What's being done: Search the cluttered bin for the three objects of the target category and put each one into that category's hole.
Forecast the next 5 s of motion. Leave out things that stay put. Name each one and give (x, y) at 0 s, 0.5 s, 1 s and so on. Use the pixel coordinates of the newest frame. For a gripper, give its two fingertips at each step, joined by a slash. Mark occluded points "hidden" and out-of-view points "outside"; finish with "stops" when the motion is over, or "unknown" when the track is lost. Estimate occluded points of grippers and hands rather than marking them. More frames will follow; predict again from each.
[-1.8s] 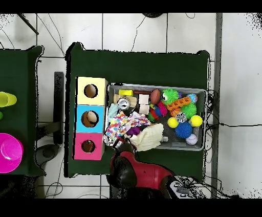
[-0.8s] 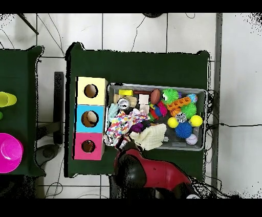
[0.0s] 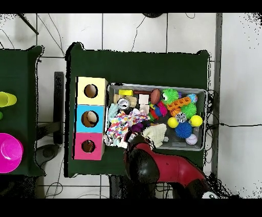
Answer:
gripper: (133, 128)/(140, 132) (139, 120)/(146, 124) (143, 113)/(150, 117) (143, 117)/(149, 121) (145, 122)/(151, 125) (147, 121)/(154, 124) (147, 123)/(153, 126) (151, 126)/(157, 129) (156, 129)/(163, 132) (157, 129)/(163, 132) (159, 130)/(165, 133)

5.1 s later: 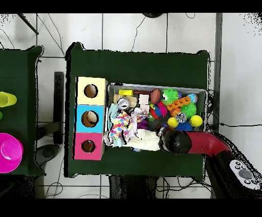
cream knitted cloth: (147, 140) (148, 140) (149, 140) (150, 138) (149, 138) (149, 138) (153, 136) (155, 136) (157, 134) (160, 127) (156, 122)
polka-dot cloth: (127, 124) (127, 124) (127, 124) (127, 124) (127, 124) (127, 124) (128, 124) (128, 124) (128, 124) (131, 124) (135, 125)
gripper: (160, 131)/(167, 134) (164, 134)/(171, 137) (166, 131)/(172, 135) (163, 115)/(169, 118) (156, 110)/(163, 113) (154, 112)/(162, 115) (152, 129)/(159, 130) (154, 136)/(159, 137) (158, 136)/(158, 136) (162, 124)/(162, 124) (160, 121)/(160, 121)

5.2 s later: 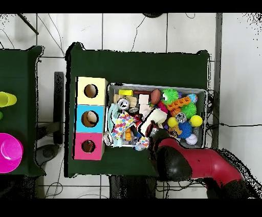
cream knitted cloth: (153, 121) (137, 124) (122, 127) stops
polka-dot cloth: (136, 126) (142, 126) (152, 126) (152, 126) (153, 127) (153, 128) stops
gripper: (155, 122)/(155, 122) (131, 127)/(131, 127) (120, 128)/(129, 129) (127, 127)/(135, 129) (142, 127)/(150, 130) (150, 130)/(158, 132) (157, 134)/(164, 136) (167, 136)/(174, 139) (170, 135)/(177, 138) (169, 132)/(175, 136) (171, 130)/(178, 133)

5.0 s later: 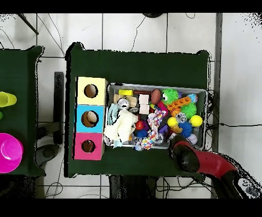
yellow toy duck: (176, 129) (175, 129) (175, 130) (182, 128) (181, 126) (161, 118) (134, 117) (109, 125) (97, 130) (94, 130) (97, 130)
gripper: (171, 130)/(177, 133) (173, 132)/(174, 133) (173, 133)/(174, 133) (182, 131)/(182, 131) (181, 128)/(181, 128) (161, 120)/(161, 120) (129, 118)/(130, 118) (104, 128)/(104, 129) (96, 134)/(97, 134) (91, 133)/(92, 133) (93, 133)/(97, 134)

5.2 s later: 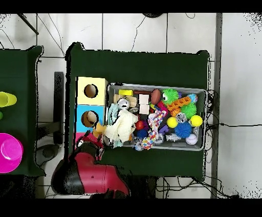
yellow toy duck: (99, 129) (104, 126) (108, 125) (109, 125) (111, 125) (111, 125) (110, 124) (110, 123) (109, 124) (108, 125) (107, 123)
gripper: (92, 132)/(100, 135) (93, 133)/(101, 136) (93, 132)/(101, 135) (101, 130)/(109, 134) (109, 130)/(116, 134) (109, 130)/(116, 134) (107, 128)/(114, 132) (106, 127)/(114, 131) (109, 131)/(109, 131) (107, 132)/(107, 132) (106, 129)/(106, 129)

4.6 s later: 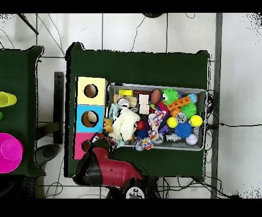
yellow toy duck: (108, 125) (106, 122) (104, 122) (99, 133) (95, 143) (96, 153) (95, 156) (95, 155) (94, 154) (90, 156) (87, 157)
gripper: (107, 131)/(107, 131) (105, 129)/(105, 129) (102, 129)/(102, 129) (96, 137)/(96, 137) (94, 152)/(94, 152) (95, 162)/(95, 162) (94, 164)/(94, 164) (92, 162)/(92, 162) (92, 161)/(92, 161) (85, 165)/(85, 165) (82, 166)/(82, 166)

